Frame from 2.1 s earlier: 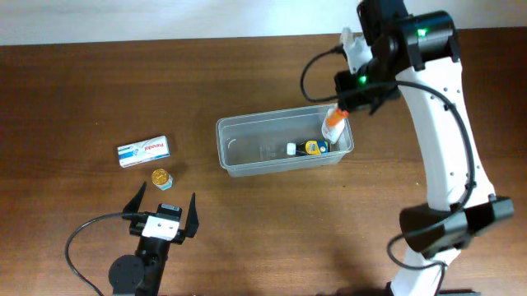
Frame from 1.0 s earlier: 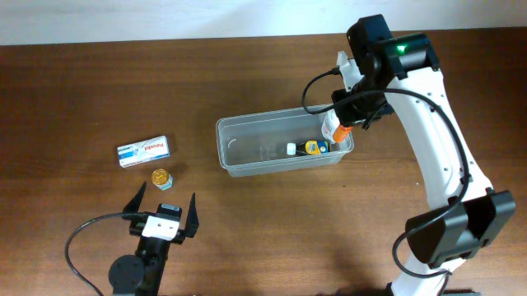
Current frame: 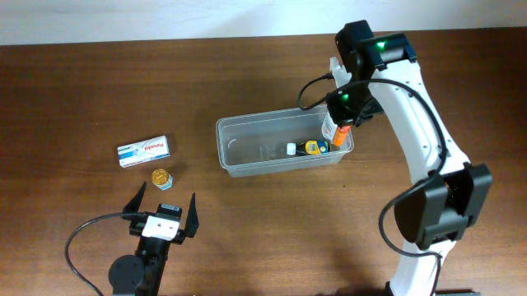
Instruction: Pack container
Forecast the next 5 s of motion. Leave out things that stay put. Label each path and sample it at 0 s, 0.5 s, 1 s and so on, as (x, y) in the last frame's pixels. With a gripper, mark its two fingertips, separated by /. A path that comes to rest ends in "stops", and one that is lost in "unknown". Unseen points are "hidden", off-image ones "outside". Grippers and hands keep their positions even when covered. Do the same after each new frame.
robot's left gripper: (147, 185)/(191, 195) (147, 185)/(191, 195) (147, 185)/(191, 195) (147, 185)/(191, 195) (147, 185)/(191, 195) (147, 185)/(191, 195) (147, 185)/(191, 195) (147, 185)/(191, 195) (140, 187)/(185, 193) (135, 184)/(181, 190) (127, 163)/(174, 171)
robot's right gripper: (339, 124)/(345, 123) (336, 127)/(342, 126) (335, 137)/(341, 136) (334, 135)/(340, 133) (328, 137)/(345, 133) (332, 128)/(350, 123) (332, 109)/(361, 103) (372, 84)/(414, 89) (406, 81)/(447, 93) stops

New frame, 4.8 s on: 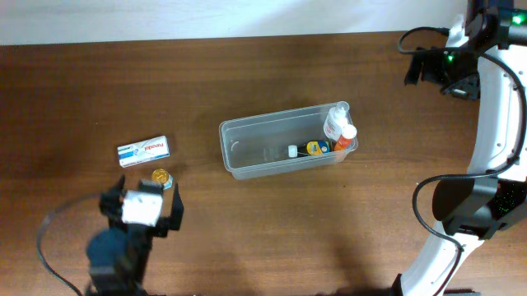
robot's left gripper: (126, 179)/(174, 186) (154, 161)/(193, 170) (155, 172)/(192, 173) (150, 180)/(178, 178) (152, 179)/(174, 177) (155, 177)/(167, 176) (154, 163)/(168, 162) (183, 89)/(199, 91) (263, 103)/(277, 110) (296, 116)/(307, 125) (302, 118)/(314, 127)

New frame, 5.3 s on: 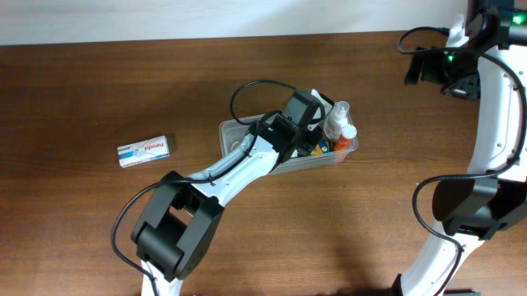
robot's left gripper: (306, 120)/(317, 128) (307, 118)/(317, 127) (307, 118)/(318, 127) (308, 117)/(320, 125) (309, 122)/(320, 130) (308, 121)/(321, 131) (308, 119)/(322, 129) (240, 76)/(281, 94) (136, 91)/(181, 91) (139, 126)/(165, 135) (112, 141)/(147, 157)

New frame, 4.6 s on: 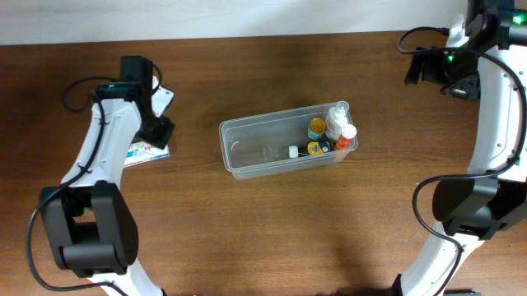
white and blue Panadol box: (143, 151) (143, 151) (143, 151) (140, 146) (139, 146) (138, 145) (140, 136) (142, 127) (154, 115) (205, 92) (263, 121)
robot's left gripper: (133, 127)/(162, 139) (110, 147)/(145, 162) (124, 150)/(154, 167) (123, 134)/(152, 152) (120, 125)/(150, 144) (130, 132)/(159, 148) (140, 137)/(158, 145) (141, 138)/(154, 143) (156, 95)/(169, 103) (209, 81)/(221, 93) (261, 108)/(271, 125)

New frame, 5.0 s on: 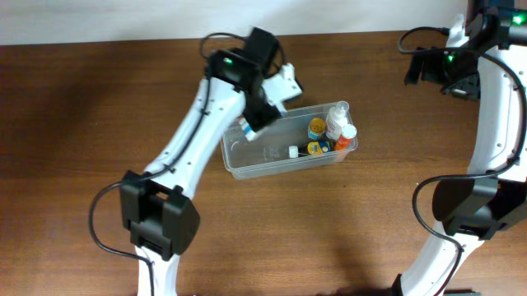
white and blue Panadol box: (263, 121) (263, 129) (263, 137) stops
robot's left gripper: (261, 108)/(271, 125) (270, 118)/(279, 135) (258, 116)/(270, 137) (250, 115)/(272, 145) (219, 87)/(255, 117) (200, 110)/(238, 140) (176, 100)/(217, 124) (168, 143)/(210, 159) (159, 164)/(203, 178) (148, 176)/(193, 188) (149, 185)/(193, 195)

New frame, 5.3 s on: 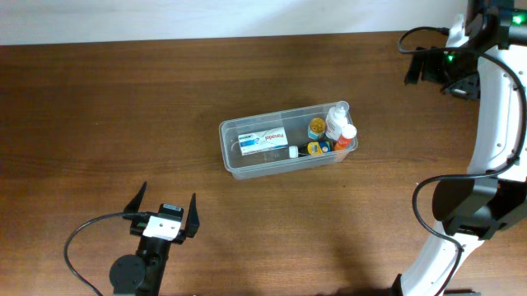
robot's right gripper: (405, 81)/(447, 92) (405, 81)/(447, 92) (402, 76)/(445, 86) (418, 44)/(483, 42) (407, 132)/(469, 122) (369, 171)/(417, 157) (362, 180)/(407, 168) (357, 182)/(400, 172) (364, 181)/(406, 176) stops

